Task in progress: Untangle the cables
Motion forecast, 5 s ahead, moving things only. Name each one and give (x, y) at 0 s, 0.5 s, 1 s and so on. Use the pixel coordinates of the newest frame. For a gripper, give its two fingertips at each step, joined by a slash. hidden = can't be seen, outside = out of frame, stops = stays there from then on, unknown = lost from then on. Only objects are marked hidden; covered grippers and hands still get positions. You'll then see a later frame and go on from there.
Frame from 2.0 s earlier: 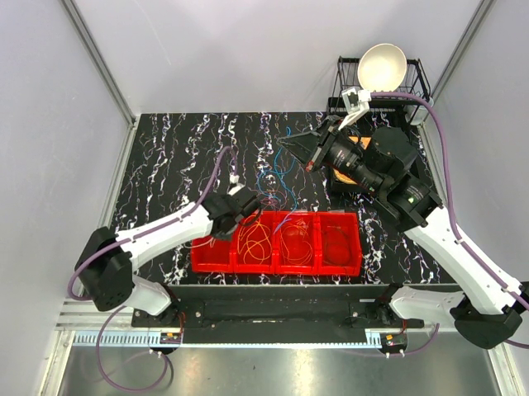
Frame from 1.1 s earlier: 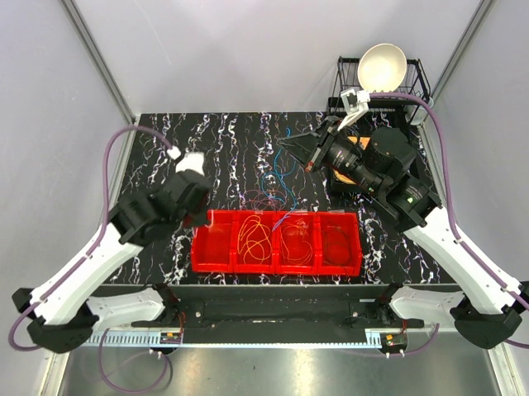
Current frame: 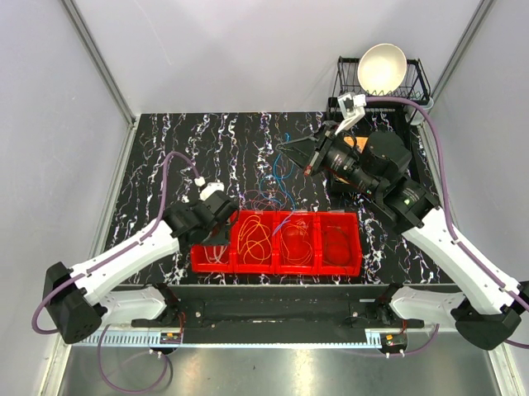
blue cable: (279, 182) (267, 187) (242, 198) (220, 210) (215, 215) (214, 217) (215, 229) (214, 250) (212, 222) (210, 198) (213, 206)
robot's left gripper: (211, 238)/(224, 238) (198, 223)/(228, 221) (164, 229)/(195, 225) (161, 227)/(192, 222) (161, 227)/(191, 221) (162, 227)/(191, 221) (164, 226)/(192, 222) stops
robot's right gripper: (278, 145)/(278, 145) (267, 147)/(267, 147) (228, 167)/(228, 167) (204, 181)/(204, 181) (199, 177)/(199, 177) (199, 178)/(199, 178) (212, 195)/(212, 195) (208, 212)/(208, 212) (205, 193)/(205, 193) (202, 161)/(202, 161) (204, 176)/(204, 176)

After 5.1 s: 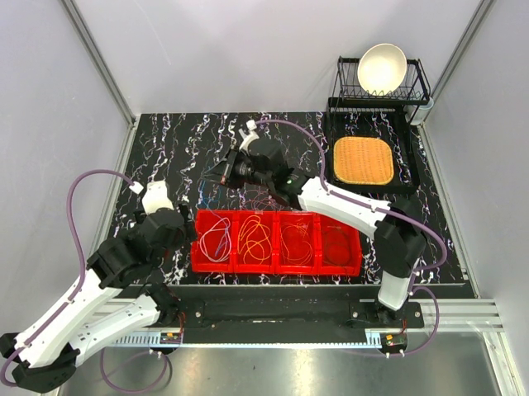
blue cable: (213, 208) (208, 210) (212, 207) (214, 206) (213, 205) (208, 212) (212, 228) (215, 242) (212, 245) (212, 247) (214, 250)
robot's left gripper: (166, 225)/(192, 221) (160, 223)/(182, 217) (167, 206)/(192, 203) (189, 204)/(205, 205) (200, 210)/(200, 210) (194, 223)/(194, 223) (195, 230)/(195, 230) (200, 238)/(200, 238) (184, 245)/(200, 242) (171, 229)/(192, 226) (163, 223)/(186, 219)
robot's right gripper: (203, 177)/(203, 177) (191, 173)/(191, 173) (195, 180)/(195, 180) (194, 180)/(194, 180) (193, 175)/(193, 175) (189, 181)/(189, 181) (194, 195)/(194, 195) (205, 210)/(205, 210) (208, 215)/(208, 215) (200, 233)/(200, 233) (208, 240)/(208, 240)

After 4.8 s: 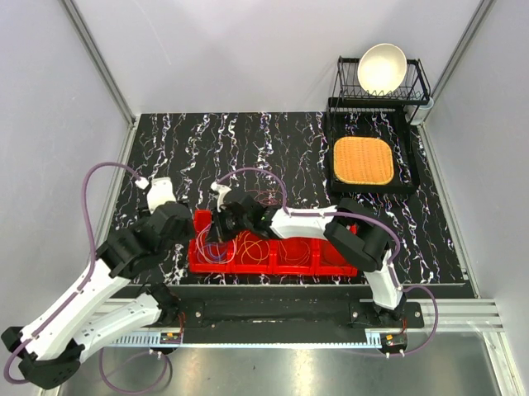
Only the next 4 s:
robot's right gripper: (207, 240)/(207, 240) (203, 236)/(209, 234) (205, 225)/(219, 219) (264, 192)/(293, 182) (346, 175)/(378, 179) (367, 200)/(394, 205) (369, 189)/(395, 195) (370, 188)/(395, 192) (366, 188)/(391, 192)

